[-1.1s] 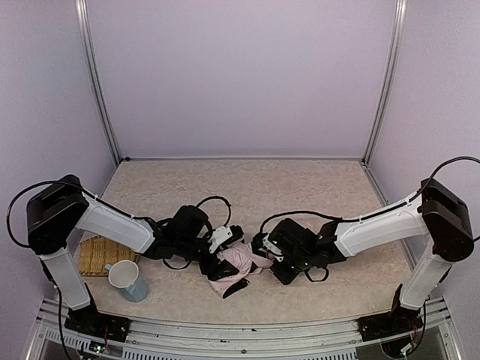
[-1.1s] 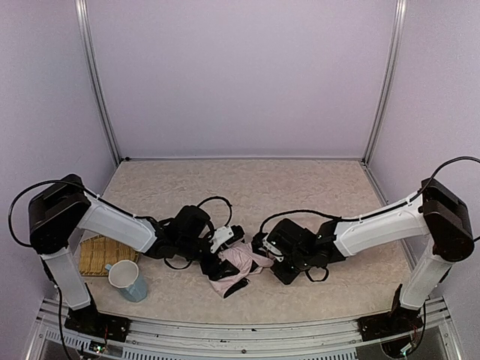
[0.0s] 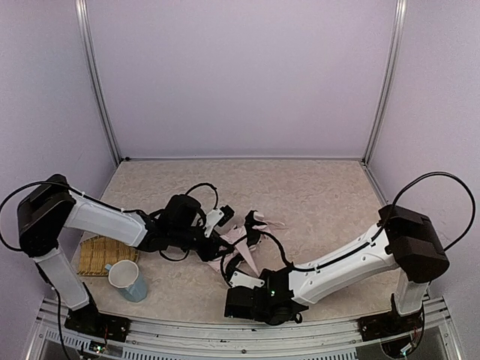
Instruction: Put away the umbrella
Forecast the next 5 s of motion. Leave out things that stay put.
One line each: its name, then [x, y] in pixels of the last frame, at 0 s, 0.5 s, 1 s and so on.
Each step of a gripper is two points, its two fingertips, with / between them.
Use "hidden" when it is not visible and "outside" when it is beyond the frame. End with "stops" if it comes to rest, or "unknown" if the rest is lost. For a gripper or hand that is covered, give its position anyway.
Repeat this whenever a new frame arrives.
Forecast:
pink and black folding umbrella: [239, 241] [240, 219] [239, 210] [239, 202] [240, 205] [238, 202] [239, 196] [242, 194] [242, 192] [236, 184] [235, 189]
robot's left gripper: [227, 243]/[232, 248] [226, 214]/[231, 222] [223, 210]/[227, 219] [223, 201]/[228, 212] [222, 204]/[227, 215] [219, 199]/[224, 210] [222, 195]/[227, 206] [225, 192]/[230, 203] [226, 191]/[232, 202] [222, 188]/[228, 198] [216, 187]/[221, 195]
robot's right gripper: [266, 280]/[266, 280] [250, 263]/[255, 254] [257, 286]/[275, 253] [260, 256]/[265, 225] [242, 254]/[240, 235] [247, 256]/[245, 239] [251, 249]/[252, 225] [236, 254]/[235, 236] [235, 252]/[233, 242] [245, 252]/[245, 252] [260, 258]/[260, 258]

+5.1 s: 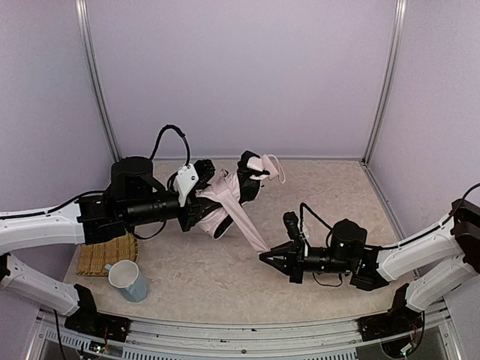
pink and black folding umbrella: [235, 191] [255, 263] [262, 281] [255, 298] [247, 308] [242, 308] [245, 286] [260, 266] [277, 251] [279, 251] [305, 241]
robot's left gripper: [220, 190]/[224, 199] [242, 260]/[240, 273] [252, 274]/[250, 285] [243, 290]/[241, 298] [237, 301]/[235, 308] [231, 303]/[230, 309] [234, 283]/[235, 289] [242, 264]/[244, 272] [263, 238]/[263, 270] [225, 210]/[234, 244] [168, 171]/[194, 194]
robot's right gripper: [261, 256]/[261, 255] [247, 216]/[247, 215] [246, 252]/[246, 252] [243, 283]/[243, 283] [241, 298]/[241, 298] [234, 302]/[232, 297] [238, 335]/[234, 327] [251, 269]/[256, 249] [273, 204]/[296, 182] [274, 243]/[290, 220] [267, 259]/[272, 245]

